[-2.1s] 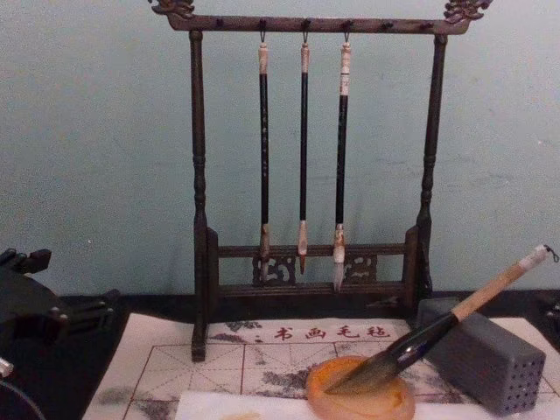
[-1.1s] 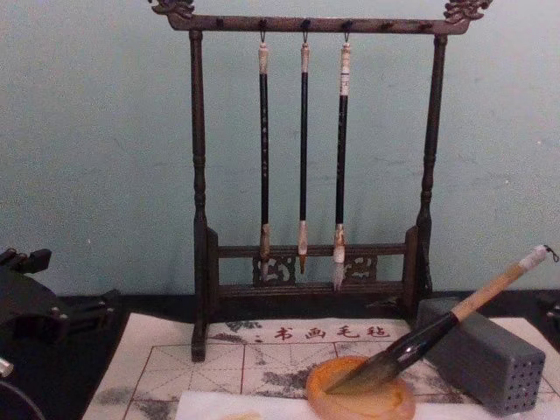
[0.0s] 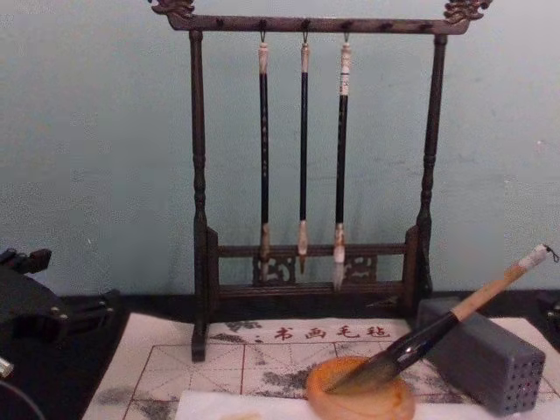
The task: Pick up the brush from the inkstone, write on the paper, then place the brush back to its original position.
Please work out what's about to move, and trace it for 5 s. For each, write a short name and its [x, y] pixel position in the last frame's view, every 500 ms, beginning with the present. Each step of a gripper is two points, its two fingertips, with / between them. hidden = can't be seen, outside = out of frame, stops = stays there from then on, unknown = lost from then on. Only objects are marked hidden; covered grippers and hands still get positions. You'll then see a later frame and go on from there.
robot's right gripper: [544, 298]/outside [543, 296]/outside [529, 299]/outside [508, 280]/outside [491, 262]/[537, 305] [473, 254]/[516, 301] [470, 253]/[512, 303] [472, 252]/[513, 303] [473, 253]/[511, 300] [481, 265]/[502, 289] [489, 272]/[498, 283]

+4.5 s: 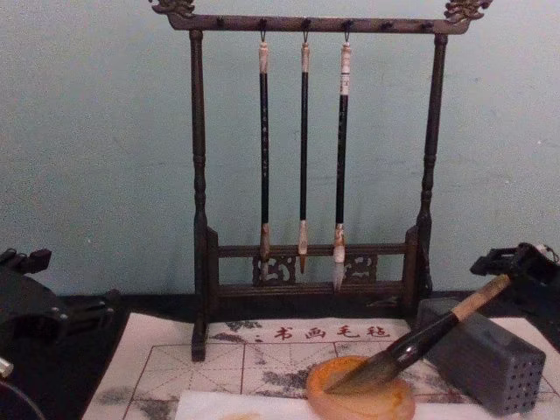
large calligraphy brush with wooden handle: [434, 327] [433, 325] [433, 309] [432, 284] [432, 258] [419, 252] [398, 260] [377, 271] [361, 294] [349, 311] [345, 316]
robot's right gripper: [481, 265]/[502, 289] [489, 272]/[498, 283] [489, 272]/[498, 283] [486, 237]/[495, 246] [468, 193]/[479, 200] [448, 154]/[459, 158] [418, 161]/[430, 161] [387, 192]/[399, 188] [362, 219]/[374, 213] [353, 229]/[366, 223] [350, 233]/[363, 227]

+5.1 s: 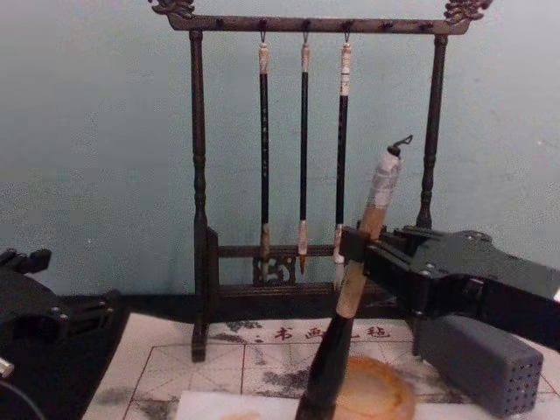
large calligraphy brush with wooden handle: [345, 317] [341, 321] [347, 319] [353, 317] [364, 307] [373, 292] [381, 278] [400, 256] [428, 247] [442, 267] [441, 277]
robot's right gripper: [349, 233]/[362, 227] [344, 239]/[357, 233] [349, 238]/[362, 232] [355, 237]/[368, 230] [366, 234]/[379, 228] [372, 234]/[385, 227] [377, 222]/[390, 215] [415, 171]/[427, 170] [458, 170]/[469, 177] [484, 200]/[494, 210] [487, 214]/[496, 224]

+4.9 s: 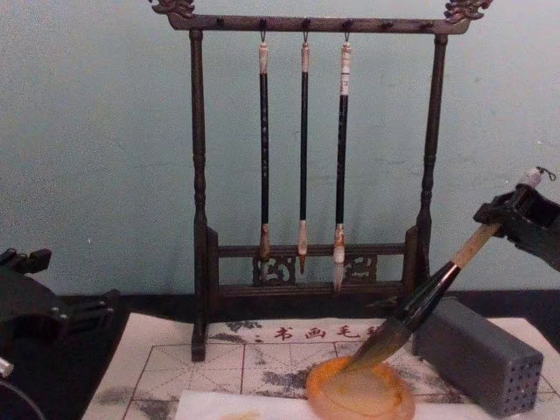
large calligraphy brush with wooden handle: [443, 276] [435, 281] [433, 296] [433, 302] [433, 309] [433, 313] [435, 318] stops
robot's right gripper: [487, 212]/[497, 222] [481, 221]/[490, 231] [481, 236]/[491, 246] [482, 247]/[491, 258] [482, 252]/[491, 262] [482, 252]/[491, 262] [470, 240]/[498, 272] [464, 231]/[507, 282] [467, 232]/[511, 283] [498, 242]/[543, 296] [495, 262]/[550, 293]

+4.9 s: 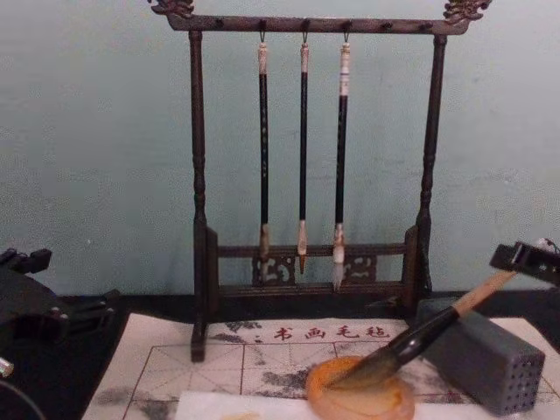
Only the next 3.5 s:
robot's right gripper: [501, 255]/[553, 294] [478, 307]/[540, 304] [468, 349]/[532, 324] [461, 369]/[523, 336] stops

